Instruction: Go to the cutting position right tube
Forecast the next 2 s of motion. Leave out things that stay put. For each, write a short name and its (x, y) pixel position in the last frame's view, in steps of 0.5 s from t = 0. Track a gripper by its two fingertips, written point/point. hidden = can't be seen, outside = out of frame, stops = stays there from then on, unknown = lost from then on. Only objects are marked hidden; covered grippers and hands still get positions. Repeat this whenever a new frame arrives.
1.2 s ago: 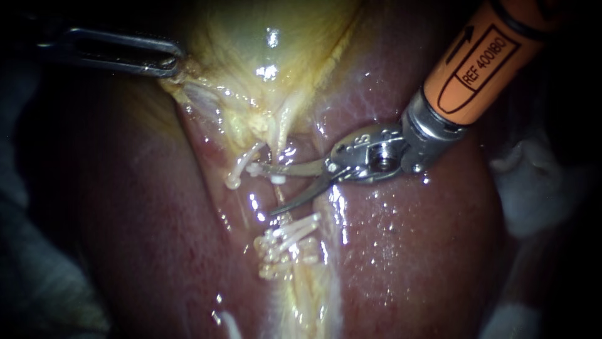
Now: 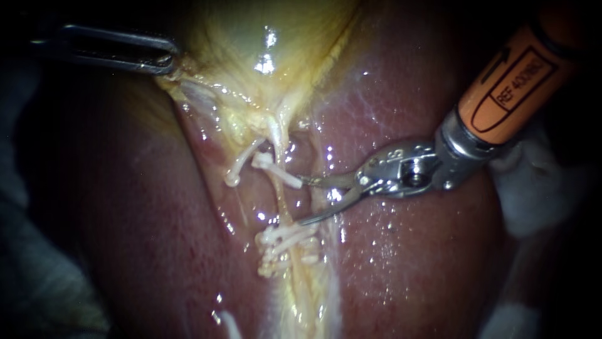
right gripper: (293, 177)/(297, 223) (273, 182)/(279, 226) (254, 187)/(260, 229) (235, 192)/(242, 232) (226, 197)/(242, 238)

